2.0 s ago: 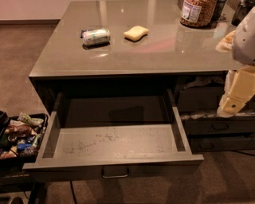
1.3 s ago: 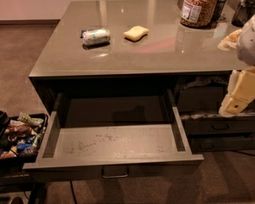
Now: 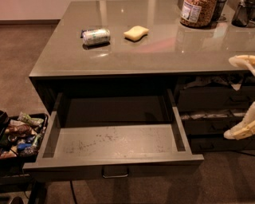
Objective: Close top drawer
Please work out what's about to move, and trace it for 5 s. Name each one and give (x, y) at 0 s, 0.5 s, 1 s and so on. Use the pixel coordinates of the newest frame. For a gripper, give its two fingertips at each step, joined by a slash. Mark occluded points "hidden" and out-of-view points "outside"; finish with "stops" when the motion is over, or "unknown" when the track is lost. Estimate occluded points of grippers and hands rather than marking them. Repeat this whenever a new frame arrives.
robot gripper: (230, 61)/(226, 135) (226, 64)/(226, 140) (217, 73)/(220, 148) (204, 84)/(212, 158) (192, 96)/(204, 167) (185, 109)/(196, 180) (183, 126)/(190, 198) (181, 129)/(188, 200) (175, 137)/(182, 202) (172, 148)/(174, 191) (171, 160)/(171, 177)

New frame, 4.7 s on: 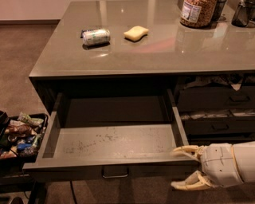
robot gripper: (171, 153)/(172, 184) (171, 163)/(171, 173) (171, 167)/(171, 170) (169, 172)/(169, 175) (163, 173)/(163, 176) (157, 171)/(157, 174) (156, 171)/(156, 174) (155, 174)/(155, 177) (155, 176)/(155, 179) (152, 174)/(152, 177) (149, 171)/(149, 174)

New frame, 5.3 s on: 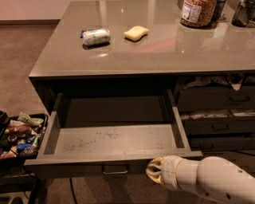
gray drawer with metal handle: (114, 134) (114, 132) (114, 128) (114, 124) (114, 124) (114, 122) (114, 120) (114, 117) (114, 114) stops
robot gripper: (147, 168)/(147, 171) (145, 166)/(144, 169) (143, 160)/(142, 163) (143, 151)/(143, 153) (143, 151)/(143, 154) (142, 148)/(142, 151) (141, 143)/(140, 146) (138, 139)/(137, 141) (135, 133)/(134, 136) (135, 130)/(135, 132) (138, 131)/(137, 133)

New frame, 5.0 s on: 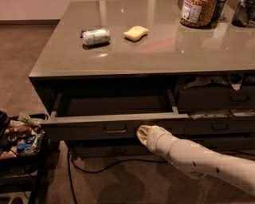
gray drawer with metal handle: (114, 112) (114, 111) (114, 109) (114, 107) (114, 105) (114, 105) (114, 105) (114, 103) (114, 102) (114, 101) (114, 100)
robot gripper: (138, 131)/(137, 133) (144, 128)/(143, 130) (145, 124)/(144, 126) (144, 120)/(144, 122) (139, 116)/(138, 118) (139, 116)/(139, 119) (139, 117)/(139, 119) (140, 115)/(140, 117) (141, 112)/(140, 114) (141, 109)/(140, 111) (140, 107)/(139, 110)

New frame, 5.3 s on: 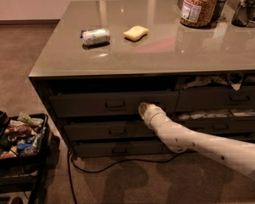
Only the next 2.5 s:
robot gripper: (140, 106)/(139, 109) (141, 109)/(140, 111) (143, 112)/(142, 114) (149, 121)/(148, 123) (156, 129)/(155, 132) (161, 135)/(159, 137)

